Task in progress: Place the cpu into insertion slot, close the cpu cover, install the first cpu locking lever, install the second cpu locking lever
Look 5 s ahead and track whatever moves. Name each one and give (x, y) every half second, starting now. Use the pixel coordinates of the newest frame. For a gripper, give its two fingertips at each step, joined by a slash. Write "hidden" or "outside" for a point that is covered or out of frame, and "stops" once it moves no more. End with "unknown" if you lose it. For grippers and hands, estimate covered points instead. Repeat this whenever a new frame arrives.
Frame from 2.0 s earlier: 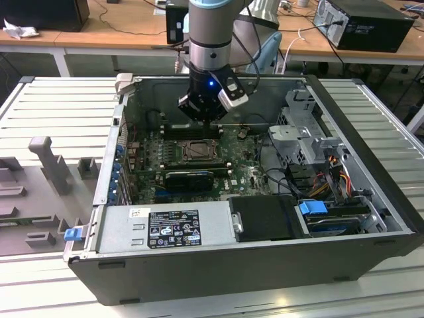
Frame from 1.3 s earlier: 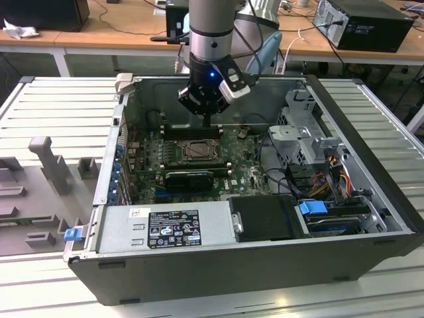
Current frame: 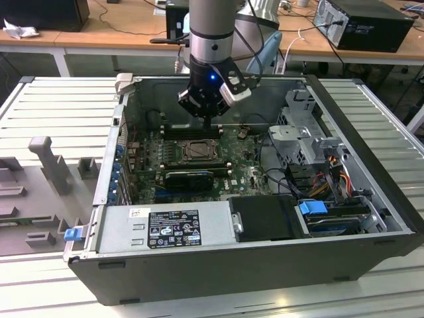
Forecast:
gripper: (207, 129)/(206, 129) (207, 130)/(207, 130) (207, 130)/(207, 130) (207, 131)/(207, 131) (207, 132)/(207, 132) (207, 133)/(207, 133) (208, 134)/(207, 134) (208, 135)/(207, 135) (208, 132)/(208, 132) (208, 134)/(208, 135) (208, 138)/(207, 138)

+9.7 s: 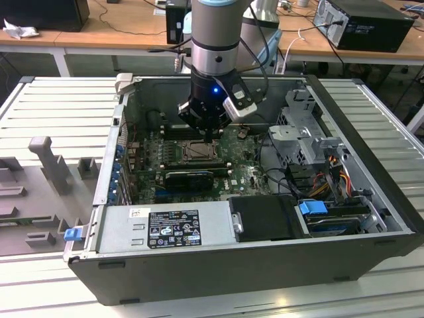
gripper: (208, 142)/(208, 142) (208, 145)/(208, 145) (206, 147)/(206, 147) (204, 150)/(204, 150) (196, 154)/(196, 154) (194, 157)/(194, 157) (190, 159)/(190, 159) (188, 161)/(188, 161) (187, 161)/(187, 161) stops

